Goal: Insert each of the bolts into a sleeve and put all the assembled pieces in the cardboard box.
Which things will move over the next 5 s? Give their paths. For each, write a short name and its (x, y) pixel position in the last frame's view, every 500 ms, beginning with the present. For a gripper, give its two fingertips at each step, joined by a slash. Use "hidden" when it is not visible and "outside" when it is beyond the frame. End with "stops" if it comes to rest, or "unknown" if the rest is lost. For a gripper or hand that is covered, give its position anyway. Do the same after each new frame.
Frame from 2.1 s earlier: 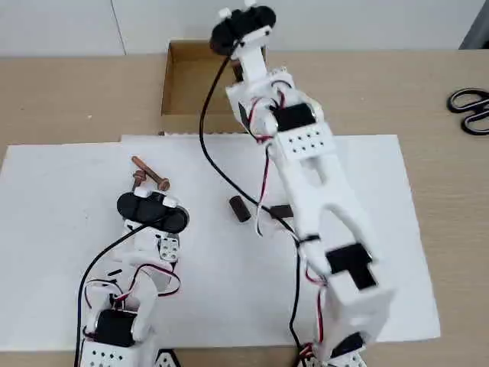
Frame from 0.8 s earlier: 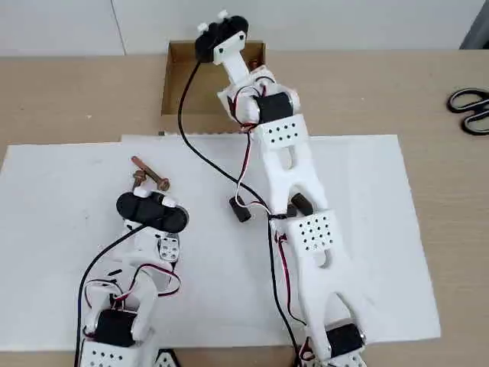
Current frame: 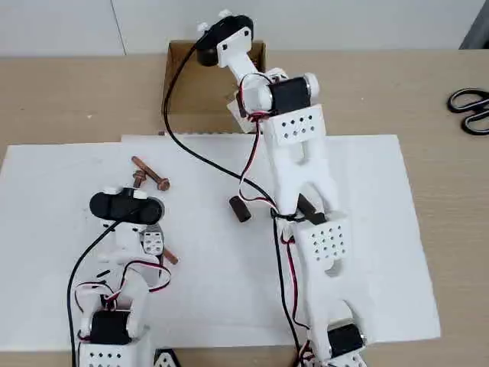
black sleeve: (240, 209) (240, 209) (240, 209) (240, 209) (240, 209) (241, 208) (247, 192) (266, 168) (296, 170) (325, 171) (324, 192)
left gripper: (135, 201)/(154, 200) (134, 201)/(154, 200) (113, 199)/(133, 197) (105, 199)/(125, 196) (105, 199)/(125, 196) (105, 199)/(125, 196) (108, 198)/(128, 195) (113, 189)/(134, 187) (115, 167)/(136, 166) (116, 145)/(138, 145) (125, 165)/(150, 167)
right gripper: (241, 117)/(262, 109) (263, 158)/(283, 148) (236, 189)/(256, 178) (226, 205)/(246, 194) (227, 210)/(247, 199) (231, 213)/(249, 203) (239, 195)/(254, 188) (257, 170)/(273, 164) (287, 171)/(303, 166) (317, 172)/(333, 168) (316, 193)/(332, 189)

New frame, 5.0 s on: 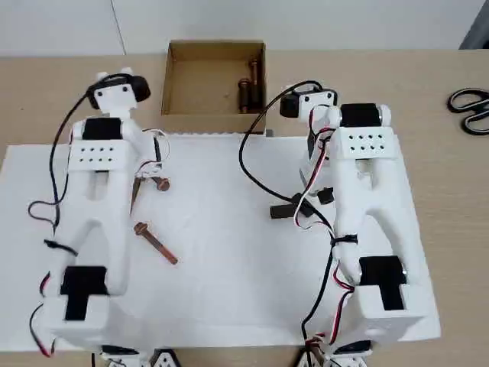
black sleeve: (324, 192) (328, 191) (328, 191) (328, 191) (328, 191) (328, 191) (330, 188) (333, 182) hidden (333, 204) (303, 222)
copper bolt: (134, 194) (134, 194) (134, 194) (134, 194) (133, 193) (131, 191) (132, 190) (133, 190) (132, 177) (157, 171) (168, 184)
left gripper: (125, 165)/(150, 167) (118, 172)/(145, 176) (121, 174)/(148, 180) (126, 181)/(147, 188) (127, 180)/(144, 186) (127, 179)/(141, 185) (127, 179)/(141, 184) (128, 179)/(143, 184) (128, 159)/(143, 162) (149, 152)/(164, 152) (153, 172)/(169, 167)
right gripper: (316, 193)/(332, 189) (319, 192)/(335, 188) (319, 192)/(335, 188) (319, 192)/(335, 188) (319, 192)/(335, 188) (319, 192)/(335, 188) (321, 188)/(338, 185) (325, 183)/(342, 179) (333, 206)/(351, 203) (325, 208)/(342, 204) (287, 229)/(304, 222)

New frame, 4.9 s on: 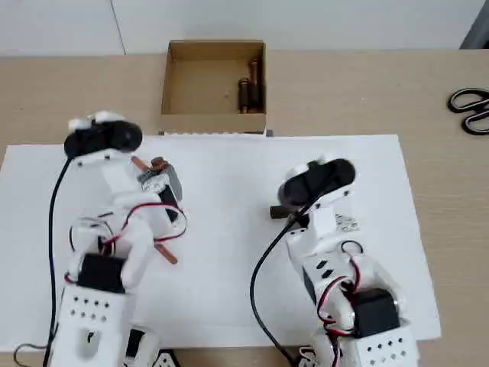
copper bolt: (166, 182) (176, 191) (197, 200) (215, 211) (218, 218) (227, 227) (233, 241) (238, 245) hidden hidden (273, 227)
left gripper: (152, 169)/(168, 165) (157, 182)/(173, 175) (177, 190)/(194, 183) (197, 200)/(213, 193) (200, 206)/(216, 200) (209, 214)/(225, 210) (216, 229)/(231, 225) (220, 232)/(236, 232) (215, 214)/(239, 221) (184, 200)/(211, 205) (154, 197)/(180, 201)
right gripper: (296, 226)/(313, 219) (254, 244)/(270, 235) (238, 252)/(253, 242) (233, 253)/(249, 243) (233, 253)/(248, 243) (232, 253)/(247, 243) (231, 252)/(246, 243) (232, 251)/(248, 241) (235, 250)/(250, 240) (246, 241)/(262, 231) (262, 218)/(278, 209)

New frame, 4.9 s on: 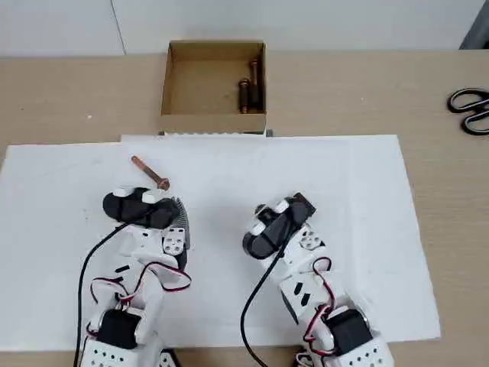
copper bolt: (273, 227) hidden (236, 97) (229, 89) hidden hidden hidden (233, 94) stops
left gripper: (151, 194)/(177, 198) (166, 206)/(189, 211) stops
right gripper: (262, 227)/(277, 218) (263, 184)/(279, 175) (235, 111)/(249, 104) (223, 88)/(236, 82) (224, 90)/(238, 82) (225, 94)/(243, 85) (236, 114)/(255, 104) (259, 141)/(280, 133) (275, 165)/(297, 157) (285, 200)/(307, 191) (291, 209)/(312, 198)

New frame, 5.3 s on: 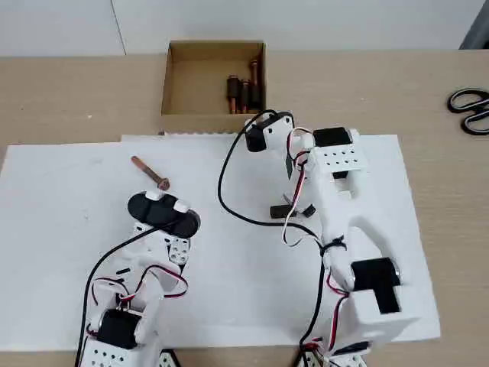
black sleeve: (303, 205) (304, 205) (306, 206) (305, 203) (312, 211) (325, 225) (338, 239) hidden hidden hidden hidden
black sleeve: (283, 212) (282, 213) (280, 218) (277, 220) stops
left gripper: (169, 208)/(192, 213) (169, 208)/(192, 213) (169, 208)/(192, 213) (169, 208)/(192, 213) (161, 198)/(184, 203) (149, 183)/(171, 186) (136, 167)/(158, 169) (128, 196)/(149, 192) (121, 226)/(141, 214) (124, 232)/(145, 219) (128, 236)/(148, 224)
right gripper: (294, 210)/(314, 198) (295, 211)/(313, 199) (297, 211)/(312, 201) (296, 208)/(311, 198) (303, 215)/(318, 206) (316, 227)/(331, 220) (329, 240)/(345, 234) (340, 242)/(356, 238) (351, 244)/(368, 242) stops

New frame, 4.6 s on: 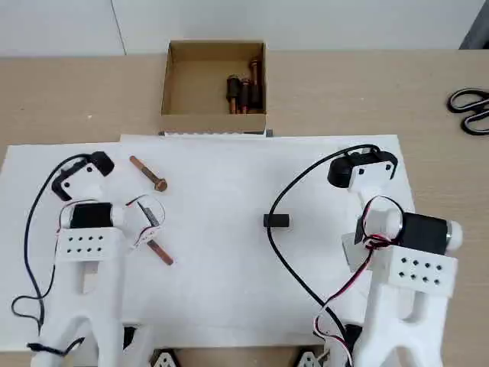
copper bolt: (152, 244) (152, 244) (150, 245) (149, 245) (149, 245) (151, 242) (152, 211) (152, 174) (163, 171) (182, 185) (205, 198)
left gripper: (125, 232)/(146, 219) (129, 237)/(149, 226) (132, 238)/(148, 228) (134, 239)/(148, 230) (135, 238)/(149, 230) (137, 234)/(151, 227) (139, 201)/(154, 195) (137, 161)/(153, 157) (145, 158)/(163, 153) (164, 175)/(183, 168) (187, 188)/(206, 180)
right gripper: (353, 245)/(371, 242) (353, 245)/(371, 242) (353, 245)/(371, 242) (353, 245)/(371, 242) (353, 245)/(371, 242) (353, 245)/(371, 242) (352, 245)/(370, 242) (335, 225)/(353, 223) (294, 224)/(311, 218) (252, 240)/(268, 231) (244, 246)/(259, 236)

